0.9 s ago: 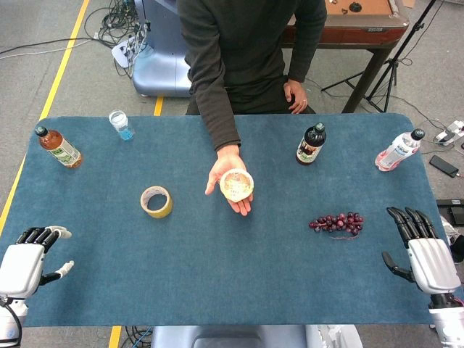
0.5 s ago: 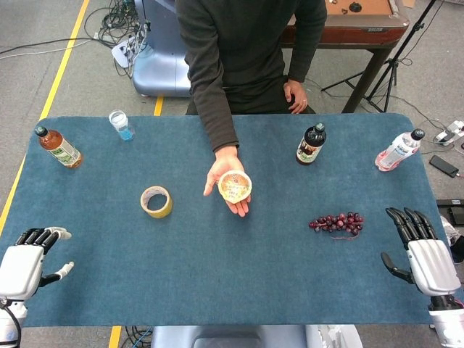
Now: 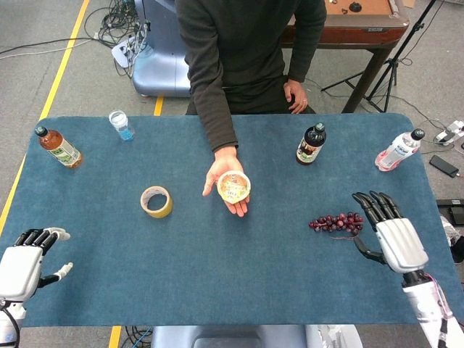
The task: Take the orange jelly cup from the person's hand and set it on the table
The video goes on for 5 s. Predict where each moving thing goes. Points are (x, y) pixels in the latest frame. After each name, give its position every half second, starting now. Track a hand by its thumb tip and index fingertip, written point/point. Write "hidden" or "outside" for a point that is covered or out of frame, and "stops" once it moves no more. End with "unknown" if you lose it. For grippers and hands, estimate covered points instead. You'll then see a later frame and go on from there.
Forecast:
orange jelly cup: (233, 187) (233, 187) (231, 187) (232, 187) (231, 187) (231, 187) (238, 185) (261, 185) (283, 192) (282, 201) (281, 207)
left robot hand: (72, 264)/(70, 236) (69, 265)/(67, 238) (69, 266)/(67, 239) (68, 267)/(66, 240) (65, 268)/(62, 242) (63, 268)/(60, 242) (63, 268)/(61, 242) (66, 268)/(63, 241) stops
right robot hand: (355, 238)/(353, 194) (307, 229)/(296, 177) (278, 222)/(261, 170) (254, 216)/(235, 167) (241, 211)/(222, 166) (236, 206)/(219, 171) (242, 202)/(225, 168) (265, 203)/(249, 168) (285, 210)/(272, 176) (284, 217)/(272, 185) (286, 222)/(274, 184)

